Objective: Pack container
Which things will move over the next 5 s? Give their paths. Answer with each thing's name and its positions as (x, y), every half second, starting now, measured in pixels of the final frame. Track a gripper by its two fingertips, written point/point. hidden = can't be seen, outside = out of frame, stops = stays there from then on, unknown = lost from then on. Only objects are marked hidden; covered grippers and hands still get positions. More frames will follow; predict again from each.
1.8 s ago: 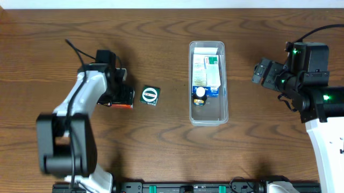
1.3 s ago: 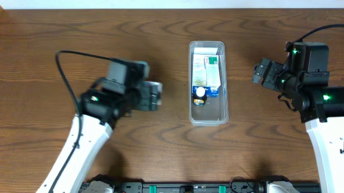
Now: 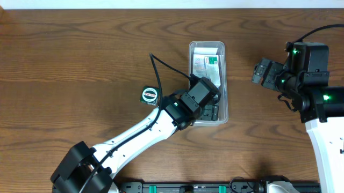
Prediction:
robot's left gripper: (197, 104)/(218, 107) (198, 105)/(220, 109) (197, 104)/(222, 108) (186, 98)/(213, 107) (128, 91)/(155, 95) (137, 93)/(160, 99) (141, 93)/(160, 99) (143, 94)/(160, 99) (145, 98)/(158, 102) (149, 84)/(166, 85) (193, 99)/(209, 100)

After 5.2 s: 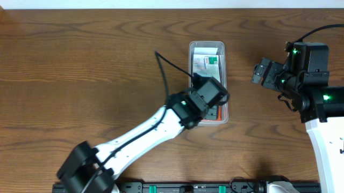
robot's left gripper: (200, 104)/(216, 106) (201, 107)/(220, 108) (203, 107)/(227, 110) (119, 76)/(152, 75) (65, 77)/(100, 69) stops
robot's right gripper: (256, 66)/(284, 76) (256, 66)/(284, 76) (256, 66)/(284, 76) (256, 66)/(284, 76) (256, 66)/(284, 76) (256, 66)/(284, 76) (256, 75)/(285, 84) (269, 82)/(306, 82) (260, 116)/(293, 115) (250, 130)/(279, 129) (248, 133)/(276, 132)

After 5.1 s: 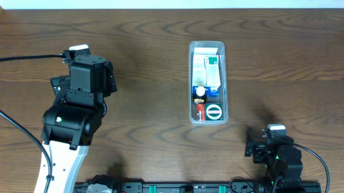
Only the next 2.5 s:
robot's left gripper: (65, 77)/(100, 70) (65, 77)/(100, 70) (62, 85)/(97, 78) (68, 115)/(97, 104) (82, 125)/(110, 119) (85, 127)/(112, 121)

